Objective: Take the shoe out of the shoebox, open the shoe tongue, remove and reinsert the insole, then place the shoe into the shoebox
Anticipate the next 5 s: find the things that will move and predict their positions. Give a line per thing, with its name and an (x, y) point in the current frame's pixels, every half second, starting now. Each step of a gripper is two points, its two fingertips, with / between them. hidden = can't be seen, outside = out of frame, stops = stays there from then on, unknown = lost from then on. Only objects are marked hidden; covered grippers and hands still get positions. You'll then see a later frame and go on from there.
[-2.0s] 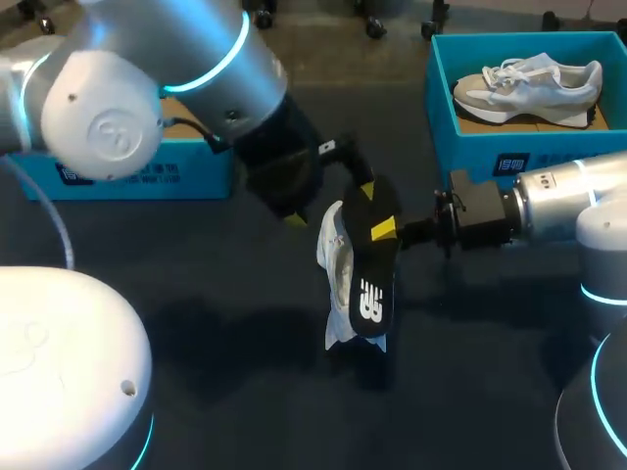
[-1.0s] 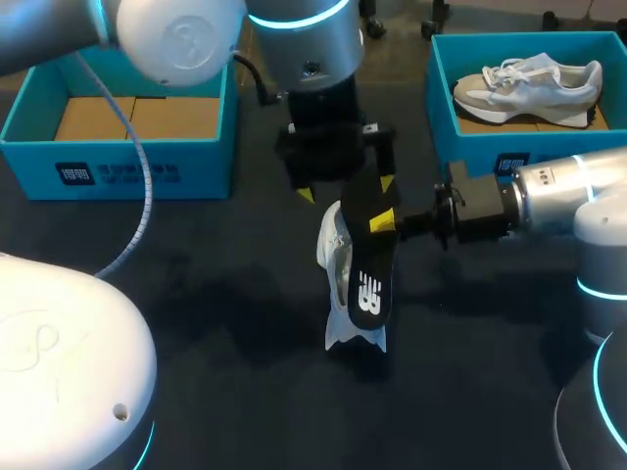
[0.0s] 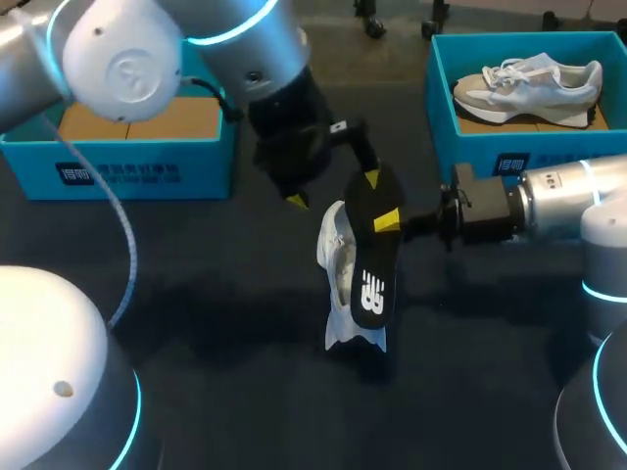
black and blue insole: (374, 245) (384, 241) (384, 239) (374, 237) (367, 230) (359, 233) (358, 231) (358, 230) (358, 233) (355, 245) (356, 249)
robot's left gripper: (369, 183)/(310, 202) (347, 171)/(294, 197) (335, 173)/(294, 206) (332, 171)/(309, 209) (339, 171)/(331, 211) (357, 171)/(349, 210) (364, 184)/(360, 202) (364, 193)/(363, 197) (363, 197)/(362, 200) (360, 214)/(360, 217) (360, 218)/(359, 221)
robot's right gripper: (375, 229)/(375, 231) (385, 225)/(385, 226) (385, 222)/(385, 224) (375, 219)/(375, 221) (368, 213)/(368, 215) (359, 216)/(360, 218) (358, 214)/(358, 215) (358, 213)/(358, 214) (366, 211)/(371, 229) (394, 214)/(411, 236) (402, 226)/(422, 236)

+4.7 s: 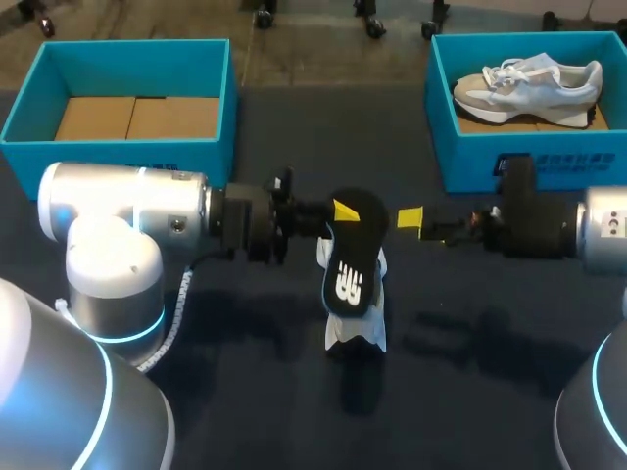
black and blue insole: (355, 250) (358, 249) (356, 245) (341, 239) (327, 225) (313, 234) (312, 247) (318, 248) (325, 250) (331, 252) (333, 255)
robot's left gripper: (358, 220)/(357, 223) (360, 218)/(359, 221) (359, 217)/(358, 220) (350, 216)/(350, 220) (337, 223)/(337, 227) (325, 235)/(325, 240) (323, 249)/(323, 253) (330, 253)/(330, 256) (337, 252)/(337, 256) (342, 254)/(342, 258) (345, 261)/(346, 264)
robot's right gripper: (400, 222)/(419, 233) (402, 226)/(422, 236) (400, 227)/(422, 228) (410, 241)/(426, 213) (415, 261)/(415, 215) (419, 258)/(419, 208) (420, 283)/(419, 229) (407, 292)/(403, 239) (405, 293)/(398, 241) (389, 288)/(380, 239) (387, 287)/(380, 238)

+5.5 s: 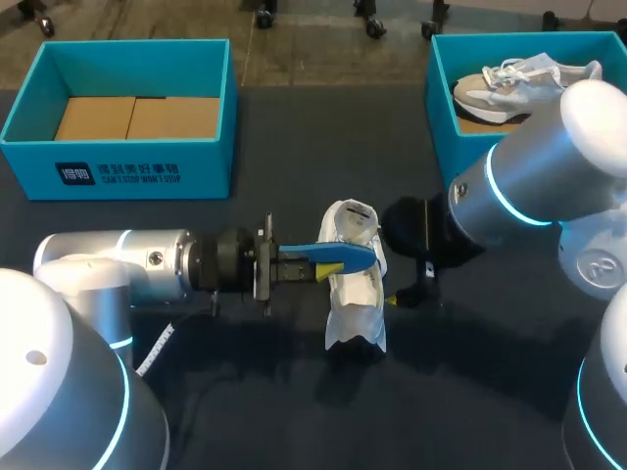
black and blue insole: (334, 258) (337, 258) (343, 267) (346, 272) (348, 278) (350, 279) (352, 283) (353, 280) stops
robot's left gripper: (343, 260)/(343, 263) (346, 262)/(346, 265) (348, 270)/(348, 274) (352, 275)/(352, 278) (355, 278)/(354, 281) (358, 275)/(358, 279) (356, 277)/(356, 280) (363, 265)/(362, 279) (358, 274)/(358, 281) (356, 282)/(356, 286) (364, 270)/(363, 282)

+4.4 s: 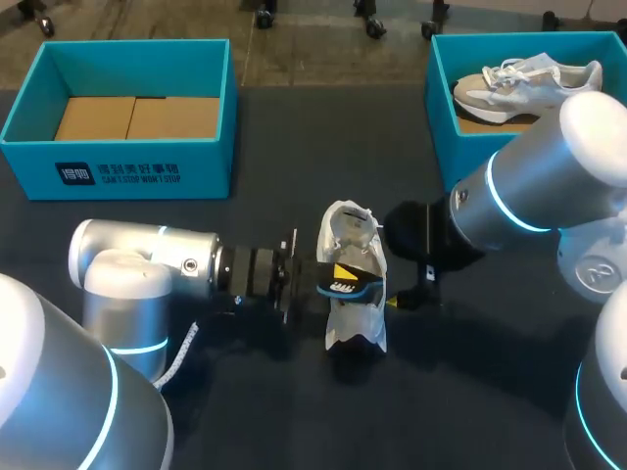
black and blue insole: (352, 279) (354, 274) (353, 277) (352, 273) (355, 268) stops
robot's left gripper: (356, 281)/(355, 285) (362, 274)/(362, 279) (359, 271)/(357, 283) (353, 280)/(352, 284) (359, 269)/(357, 283) (354, 274)/(352, 284) (356, 281)/(355, 283) (361, 269)/(358, 286) (358, 288)/(357, 290) (358, 282)/(357, 284) (357, 281)/(355, 290)

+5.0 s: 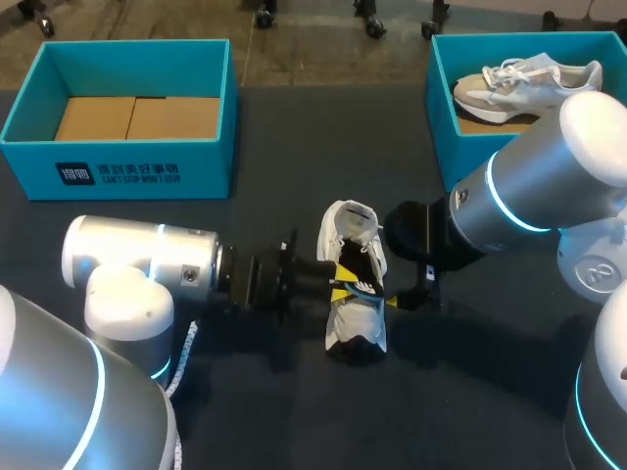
robot's left gripper: (357, 281)/(355, 290) (353, 286)/(353, 288) (359, 274)/(356, 292) (352, 290)/(351, 292) (356, 268)/(350, 296) (346, 254)/(336, 286) (338, 223)/(317, 265) (341, 203)/(305, 246) (343, 194)/(302, 233) (341, 206)/(297, 241) (345, 198)/(294, 226)
robot's right gripper: (393, 302)/(394, 251) (393, 302)/(394, 251) (393, 302)/(394, 251) (393, 302)/(394, 251) (393, 302)/(394, 251) (393, 302)/(394, 251) (393, 302)/(394, 251) (393, 302)/(394, 251) (404, 294)/(406, 244) (441, 283)/(441, 233) (484, 276)/(476, 227)

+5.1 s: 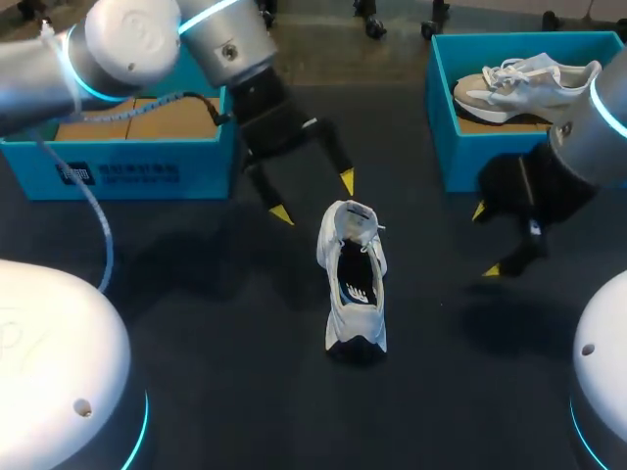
robot's left gripper: (348, 194)/(295, 220) (359, 186)/(302, 201) (358, 187)/(315, 190) (340, 210)/(339, 210) (338, 250)/(338, 250) (352, 275)/(351, 275) (352, 287)/(352, 287) (352, 286)/(351, 285) (346, 297)/(345, 297) (350, 292)/(349, 292) (340, 292)/(339, 292)
robot's right gripper: (491, 274)/(480, 225) (511, 256)/(498, 209) (517, 240)/(506, 195) stops

